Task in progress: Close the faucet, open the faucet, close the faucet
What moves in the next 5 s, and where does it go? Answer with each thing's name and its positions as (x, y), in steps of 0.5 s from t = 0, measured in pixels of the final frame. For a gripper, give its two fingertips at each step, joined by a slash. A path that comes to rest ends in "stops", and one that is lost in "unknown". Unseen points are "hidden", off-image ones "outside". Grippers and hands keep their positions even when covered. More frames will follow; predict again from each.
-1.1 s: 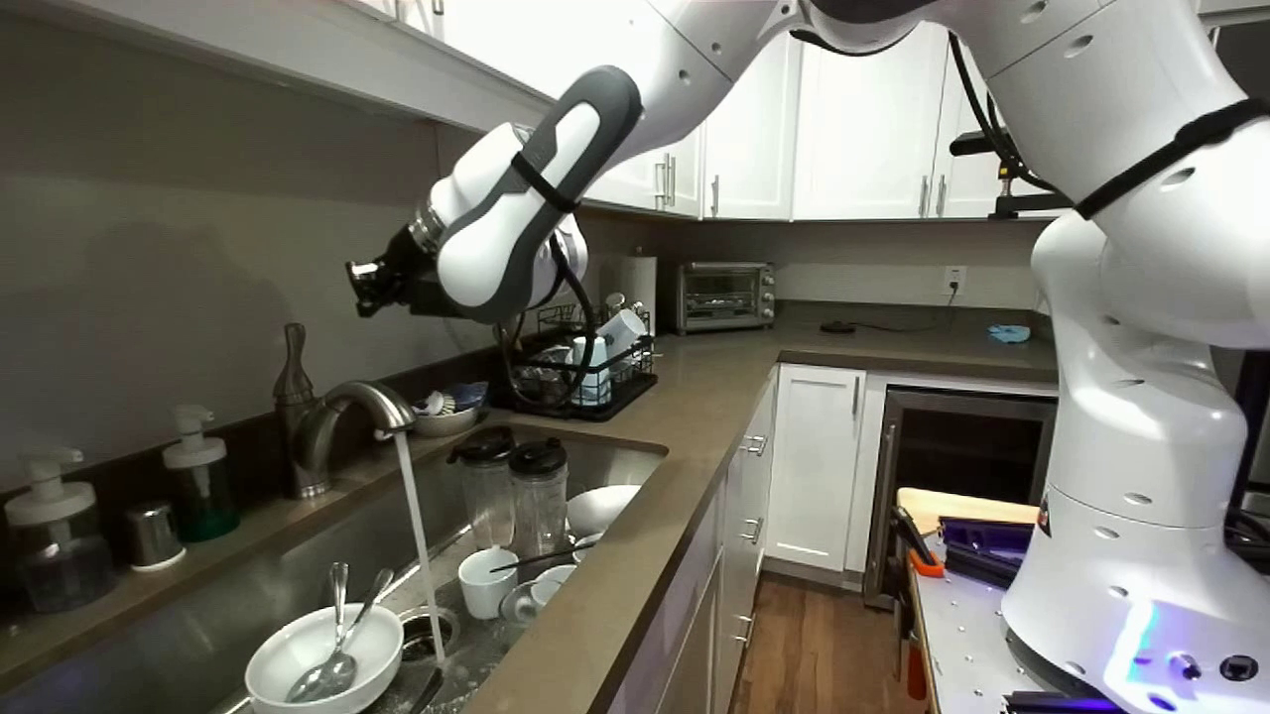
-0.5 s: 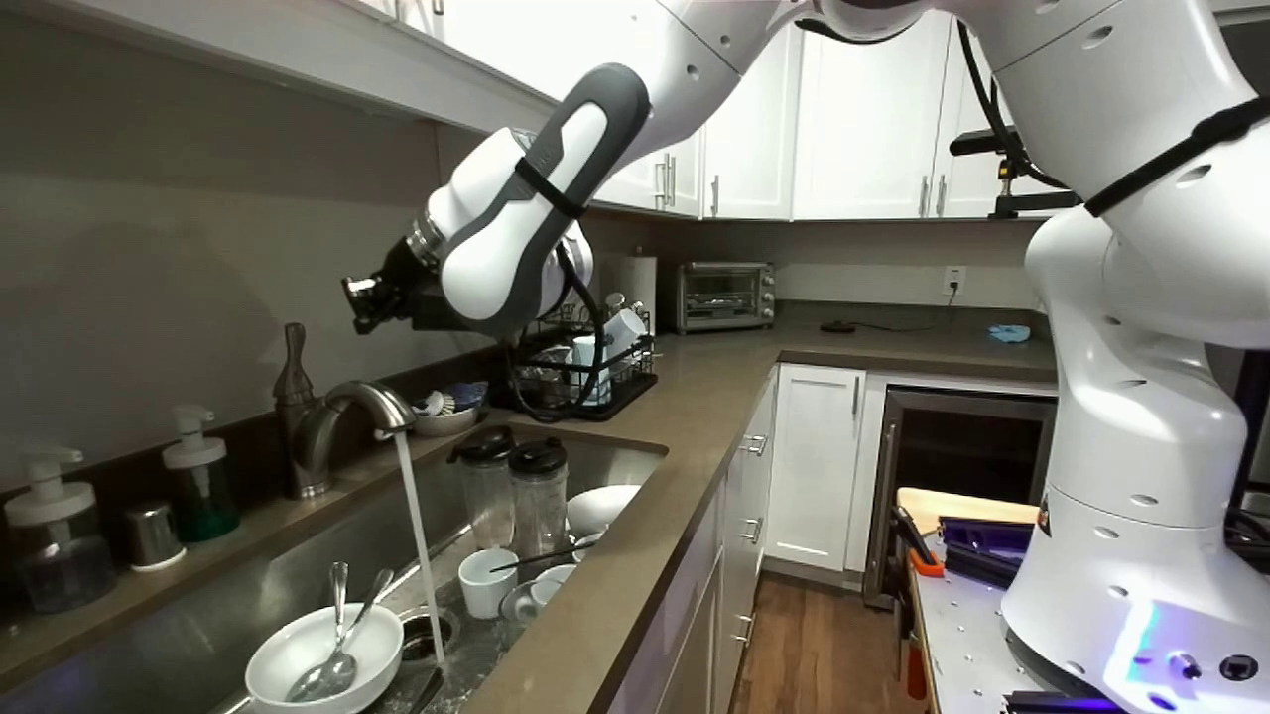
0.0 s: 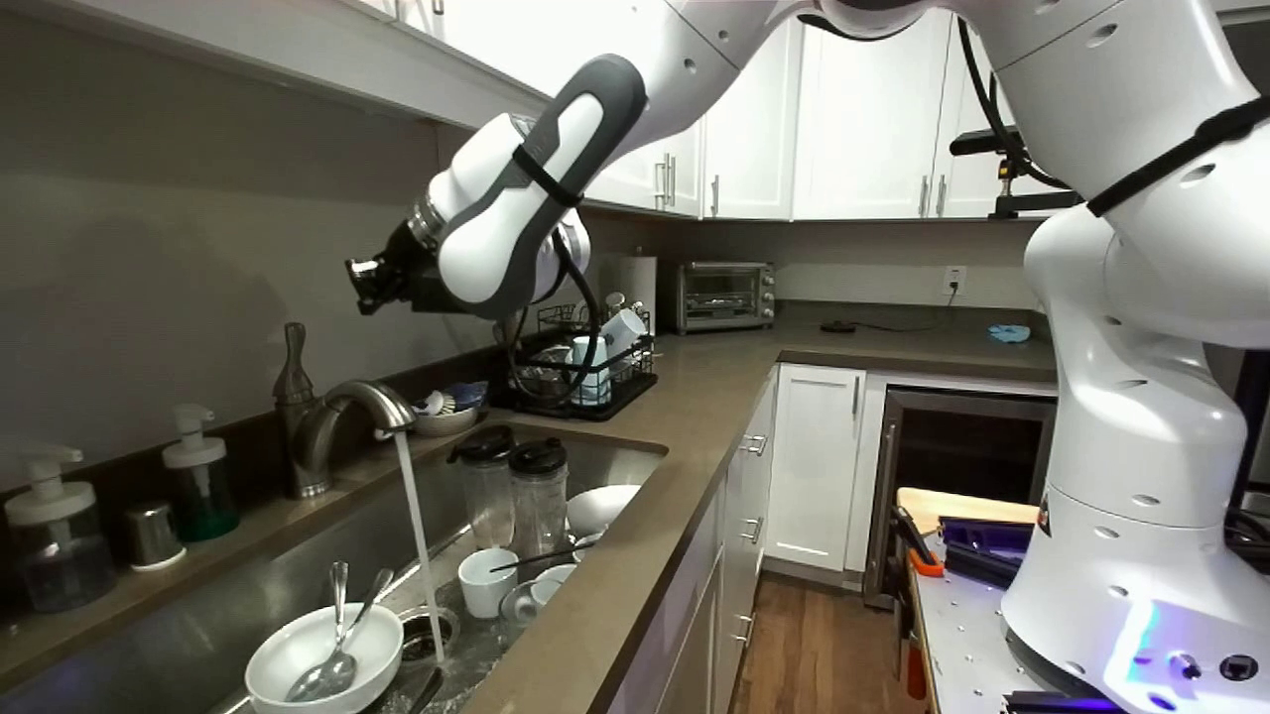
gripper: (364, 310)/(364, 310) (335, 288)/(334, 288) (320, 292)/(320, 292) (295, 297)/(295, 297) (273, 305)/(272, 305) (276, 310)/(276, 309) (286, 313)/(285, 313) (282, 323)/(281, 323) (303, 321)/(302, 321) (309, 302)/(309, 302) (301, 304)/(301, 304)

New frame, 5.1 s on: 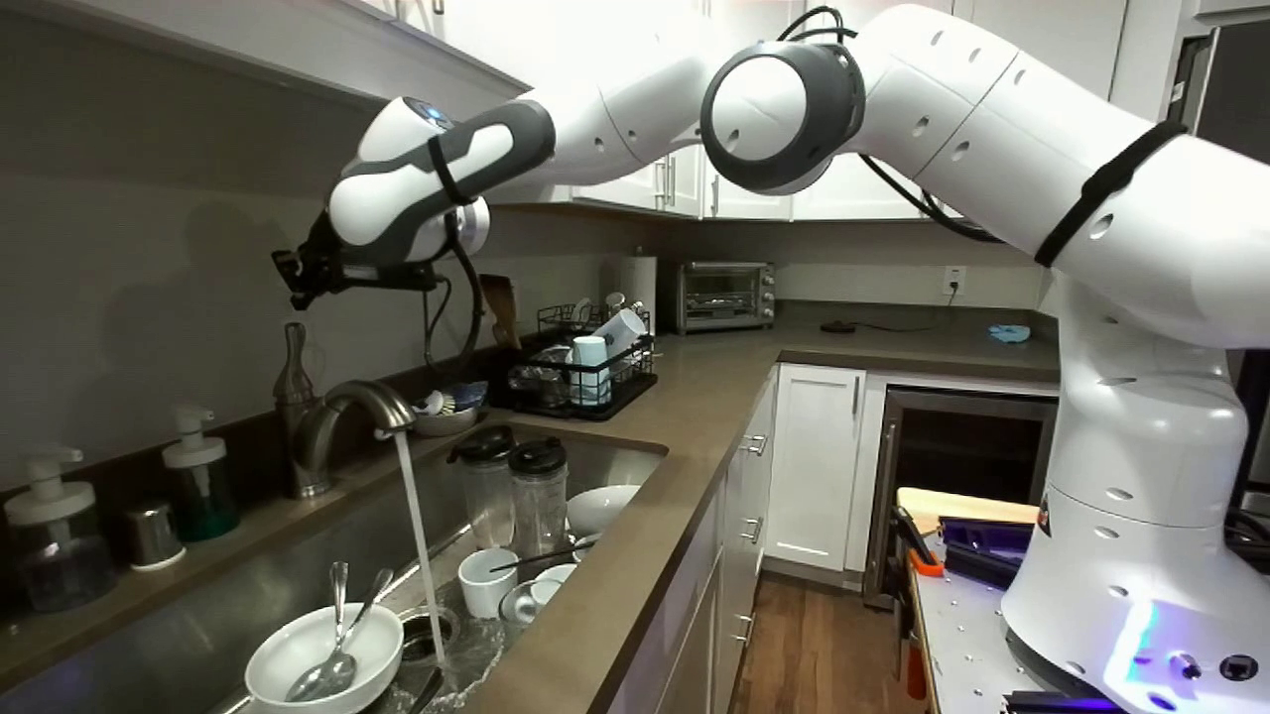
gripper: (299, 305)/(299, 305) (282, 328)/(282, 328) (283, 328)/(282, 328) (288, 331)/(287, 331) (305, 342)/(304, 342) (324, 343)/(324, 343) (365, 358)/(364, 358) (378, 284)/(377, 284) (383, 287)/(382, 287) (423, 313)/(423, 313) (469, 322)/(468, 322)

